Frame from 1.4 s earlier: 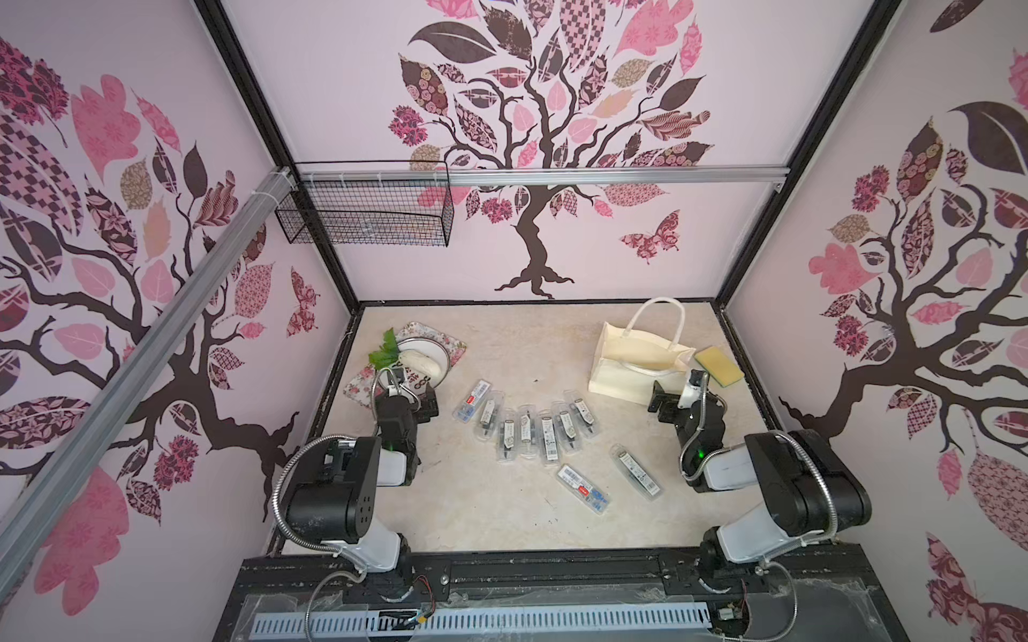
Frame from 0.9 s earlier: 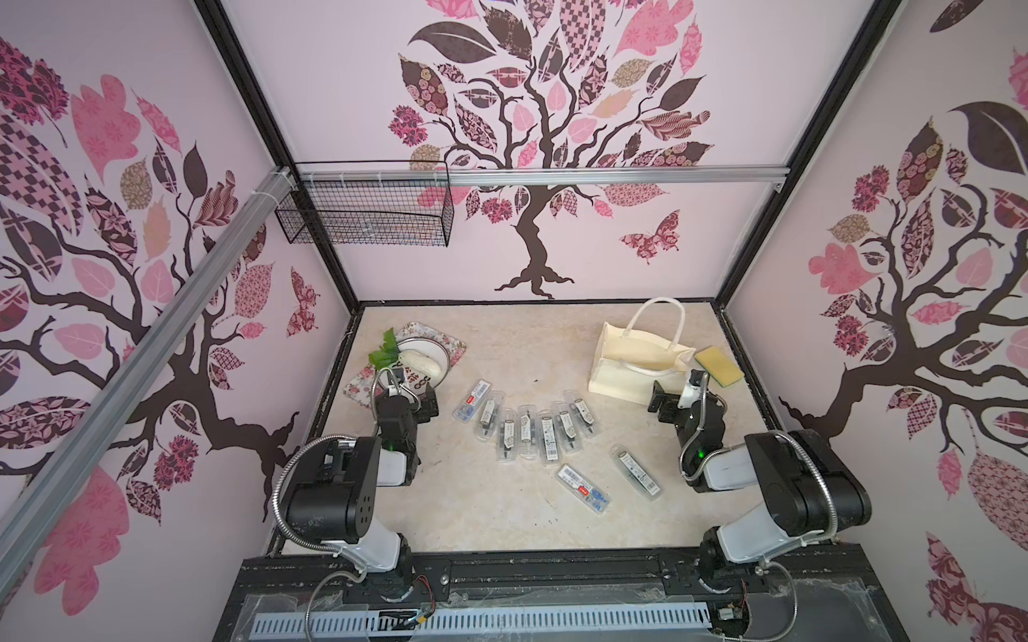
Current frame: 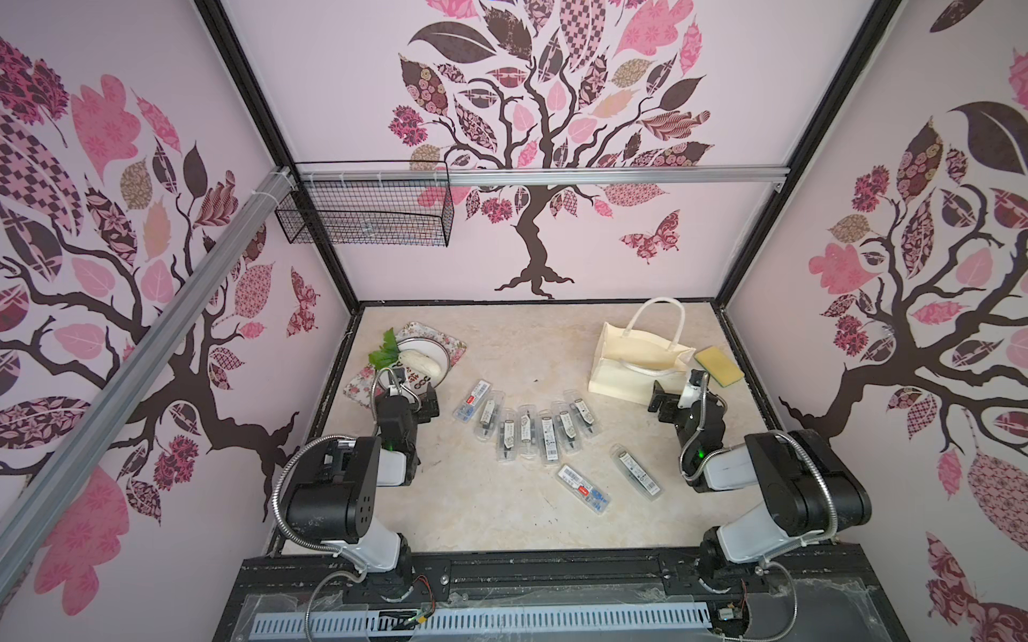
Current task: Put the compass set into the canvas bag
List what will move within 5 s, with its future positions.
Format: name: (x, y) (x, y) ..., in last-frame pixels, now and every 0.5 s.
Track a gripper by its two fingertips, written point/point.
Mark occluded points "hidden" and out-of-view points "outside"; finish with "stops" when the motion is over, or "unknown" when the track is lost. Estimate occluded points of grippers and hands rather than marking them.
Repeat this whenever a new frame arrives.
left gripper: (387, 392)/(432, 390) (405, 386)/(444, 384) (423, 381)/(456, 378) (441, 383)/(465, 379) (451, 387)/(469, 384) stops
right gripper: (655, 387)/(700, 390) (660, 379)/(692, 372) (665, 372)/(684, 354) (656, 370)/(661, 345) (632, 364)/(646, 344) (583, 394)/(607, 372) (565, 420)/(584, 395) (576, 425)/(588, 404) (579, 426)/(590, 409) stops

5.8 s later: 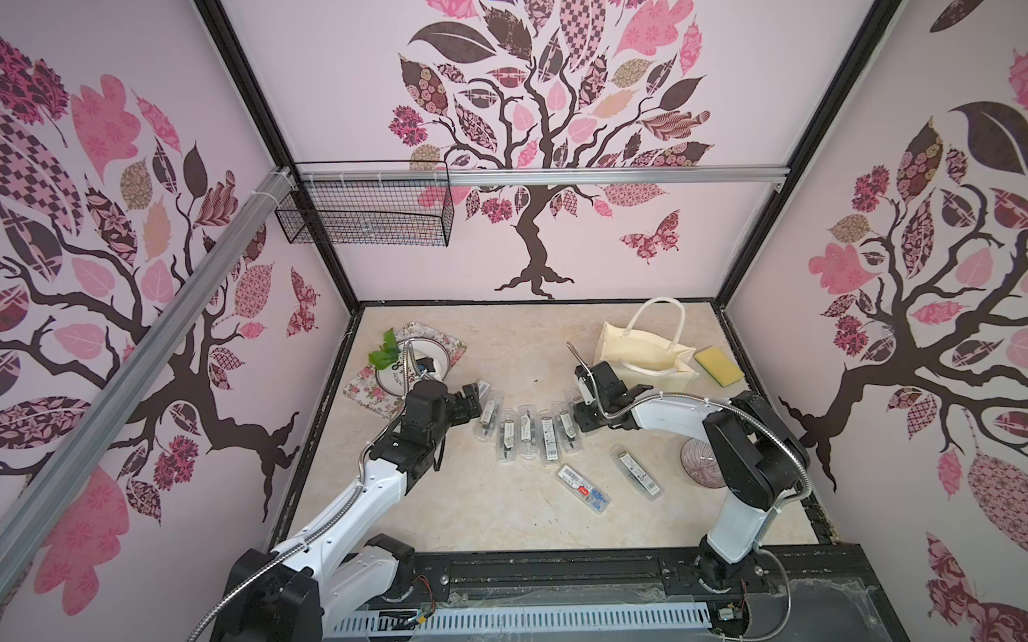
clear compass case 1: (581, 414) (570, 389) (562, 363) (573, 334) (612, 318) (631, 321) hidden hidden hidden hidden hidden
right gripper: (573, 421)/(588, 411) (566, 402)/(580, 394) (560, 381)/(573, 373) (571, 355)/(584, 347) (606, 339)/(620, 332) (627, 347)/(639, 341) (637, 353)/(648, 346) (646, 359)/(656, 351) stops

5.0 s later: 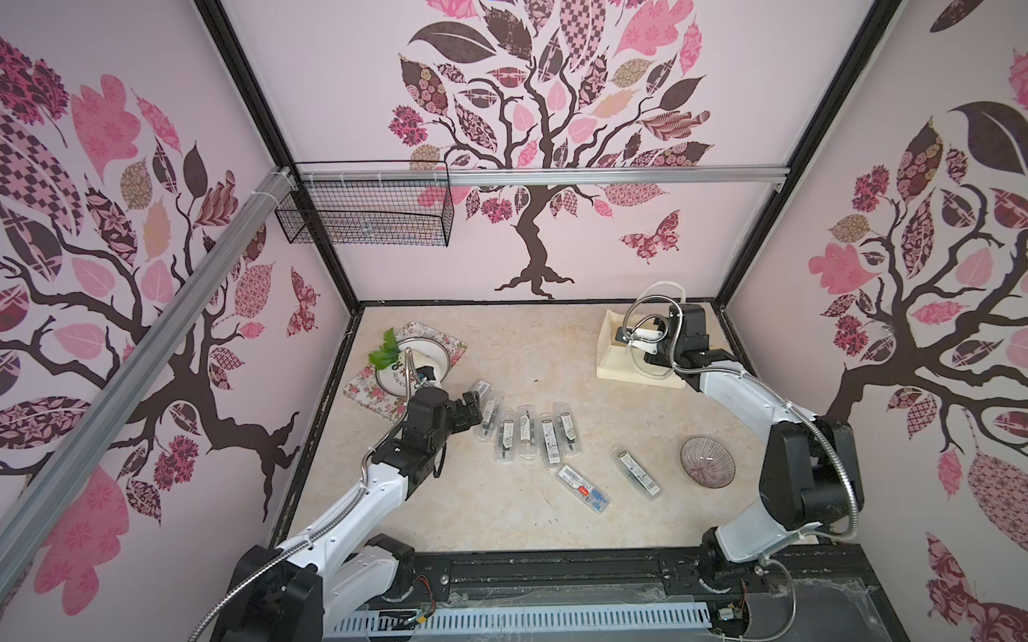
cream canvas bag: (646, 345) (646, 345) (647, 345) (630, 347) (606, 349) (586, 351) stops
right gripper: (644, 360)/(654, 348) (634, 345)/(644, 334) (617, 333)/(630, 322) (589, 336)/(604, 324) (557, 343)/(573, 331) (536, 345)/(553, 334) (556, 327)/(577, 317) (579, 370)/(600, 359) (580, 408)/(601, 390) (571, 432)/(588, 420) (558, 436)/(578, 427)

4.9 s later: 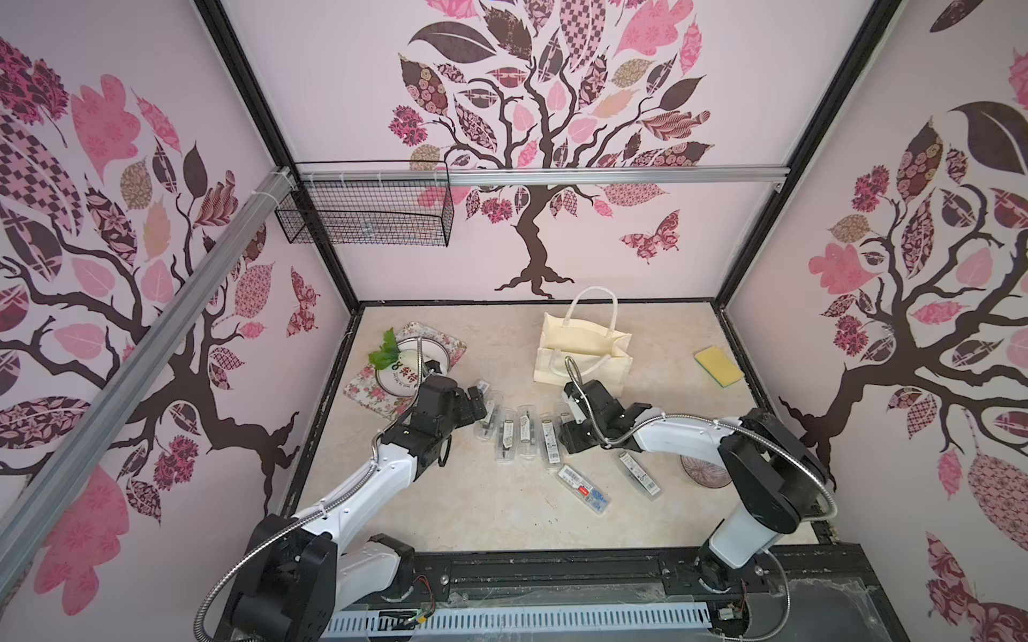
clear compass case 2: (567, 429) (567, 429) (569, 429) (563, 414) (559, 363) (564, 291) hidden hidden hidden hidden hidden
right gripper: (559, 437)/(578, 427) (556, 432)/(575, 425) (561, 432)/(577, 425) (560, 423)/(574, 415) (559, 377)/(572, 369) (565, 307)/(578, 299) (568, 328)/(581, 319) (570, 348)/(584, 340) (579, 324)/(595, 316) (601, 336)/(617, 327) (613, 413)/(622, 394)

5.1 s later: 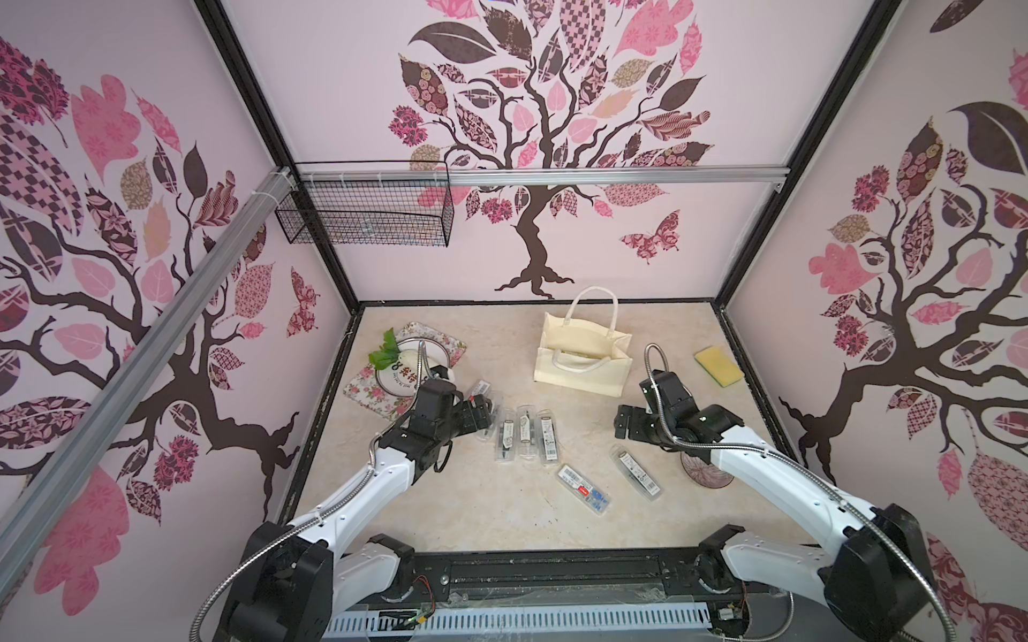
grey compass case: (638, 473) (638, 473) (632, 474) (617, 465) (609, 441) (616, 395) (616, 331) (595, 318) hidden hidden hidden
right gripper: (615, 429)/(623, 408) (611, 462)/(620, 438) (610, 461)/(624, 445) (601, 448)/(621, 444) (595, 428)/(614, 423) (603, 382)/(621, 377) (603, 320)/(618, 315) (580, 311)/(593, 305) (564, 336)/(577, 329) stops

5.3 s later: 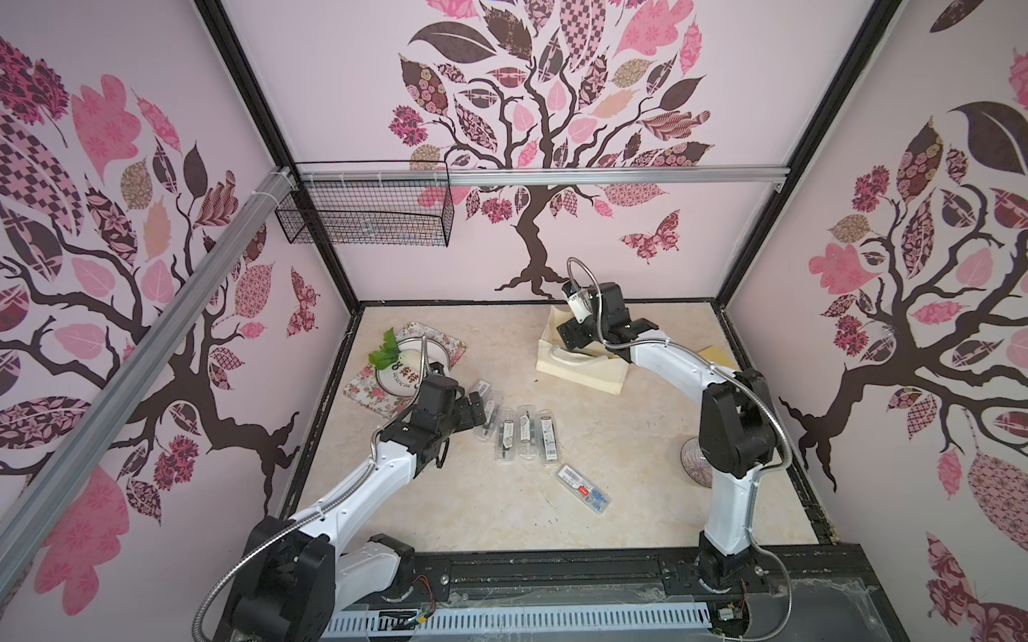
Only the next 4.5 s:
blue and red compass case: (472, 400) (472, 400) (471, 401) (471, 401) (472, 403) (480, 368) hidden hidden (577, 356) (570, 363)
left gripper: (461, 396)/(480, 396) (460, 397)/(482, 401) (458, 398)/(484, 406) (457, 398)/(485, 409) (461, 399)/(483, 409) (474, 370)/(491, 379) (518, 350)/(531, 357) (537, 340)/(549, 350) stops
right gripper: (557, 331)/(575, 323) (560, 331)/(584, 318) (565, 334)/(594, 319) (573, 338)/(603, 320) (598, 341)/(604, 321) (609, 347)/(611, 327) (610, 352)/(616, 334) (608, 353)/(615, 338) (605, 358)/(611, 348) (601, 368)/(607, 361)

